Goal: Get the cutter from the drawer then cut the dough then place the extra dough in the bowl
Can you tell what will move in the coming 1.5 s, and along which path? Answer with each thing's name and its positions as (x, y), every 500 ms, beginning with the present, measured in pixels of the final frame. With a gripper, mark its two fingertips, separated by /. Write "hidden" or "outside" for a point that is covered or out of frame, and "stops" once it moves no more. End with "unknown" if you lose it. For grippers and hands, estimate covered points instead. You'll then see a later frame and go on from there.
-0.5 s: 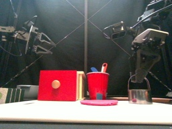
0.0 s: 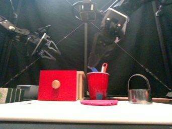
robot's left gripper: (55, 58)/(61, 52) (71, 66)/(73, 64) (76, 77)/(77, 77) (77, 81)/(78, 82)
robot's right gripper: (97, 51)/(96, 57) (62, 66)/(63, 66) (50, 72)/(51, 72) (52, 77)/(52, 77)

